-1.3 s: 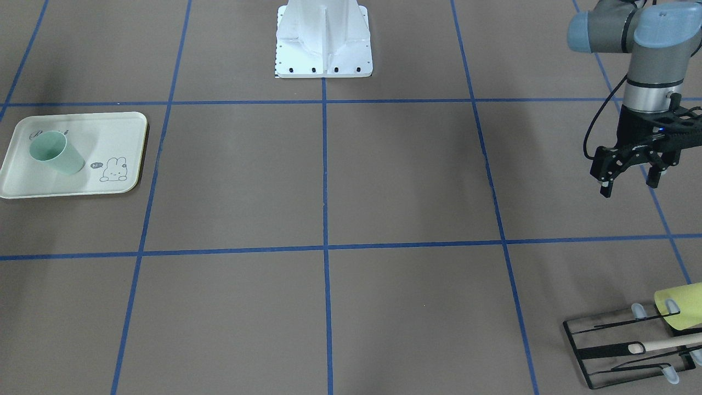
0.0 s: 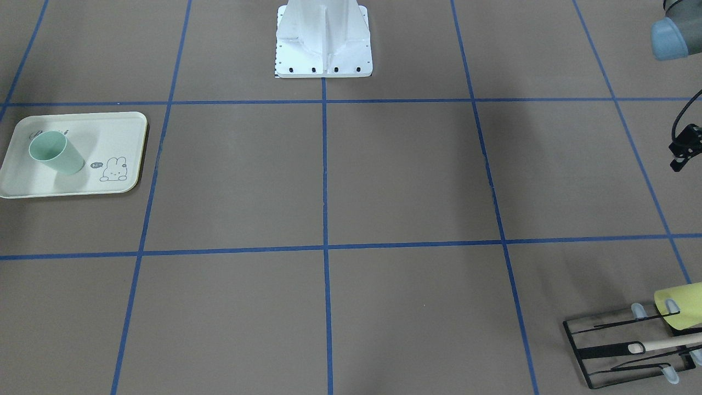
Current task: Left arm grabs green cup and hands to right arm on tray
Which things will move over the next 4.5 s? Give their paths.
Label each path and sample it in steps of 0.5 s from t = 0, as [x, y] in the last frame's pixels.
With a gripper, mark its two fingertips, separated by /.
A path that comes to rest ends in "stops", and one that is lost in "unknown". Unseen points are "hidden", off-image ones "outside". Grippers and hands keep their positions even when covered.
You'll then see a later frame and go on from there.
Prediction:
robot's left gripper: outside/[675, 168] outside/[694, 146] outside outside outside outside outside stops

